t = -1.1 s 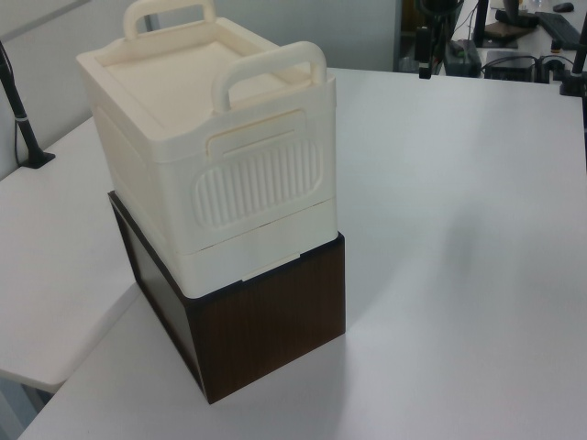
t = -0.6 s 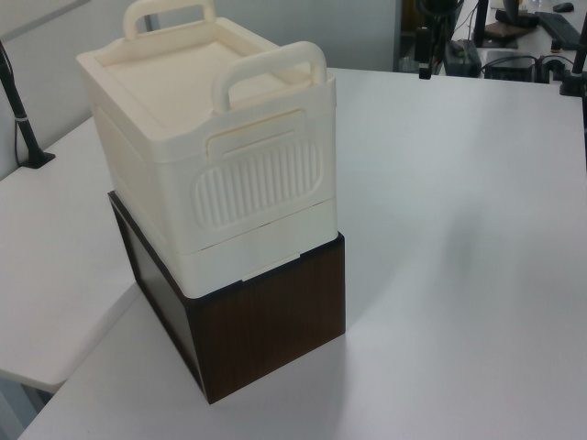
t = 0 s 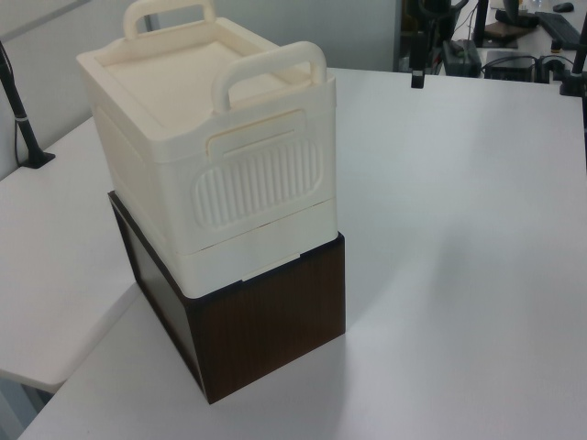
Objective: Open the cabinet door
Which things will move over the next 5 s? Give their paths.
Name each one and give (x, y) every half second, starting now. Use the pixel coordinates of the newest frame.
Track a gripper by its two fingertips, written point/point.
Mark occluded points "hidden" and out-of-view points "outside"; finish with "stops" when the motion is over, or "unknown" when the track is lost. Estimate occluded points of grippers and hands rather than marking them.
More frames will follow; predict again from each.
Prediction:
cream plastic cabinet door: hidden hidden hidden hidden hidden hidden (312, 114) (324, 107) (329, 101) (329, 99) (326, 93)
gripper: (429, 68)/(420, 87) (378, 77)/(380, 94) (338, 98)/(358, 118) (321, 129)/(344, 148) (317, 138)/(330, 149) (323, 144)/(328, 147) (363, 124)/(373, 130) (388, 58)/(412, 70) (395, 51)/(429, 61) (383, 76)/(420, 89) (364, 88)/(380, 107)

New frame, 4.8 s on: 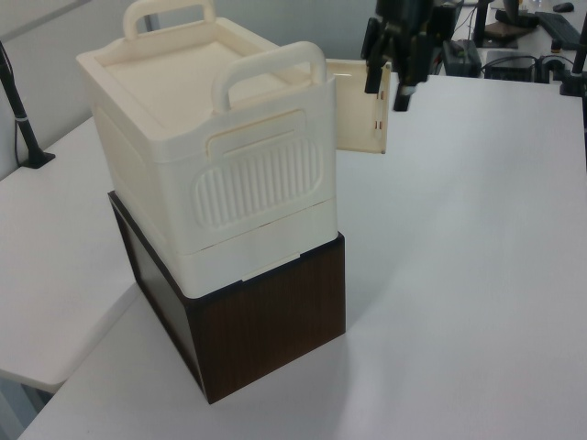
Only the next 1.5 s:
cream plastic cabinet door: (329, 98) (322, 84) (305, 74) (297, 70)
gripper: (373, 95)/(399, 111) (368, 71)/(376, 89) (381, 63)/(379, 80) (409, 60)/(401, 79)

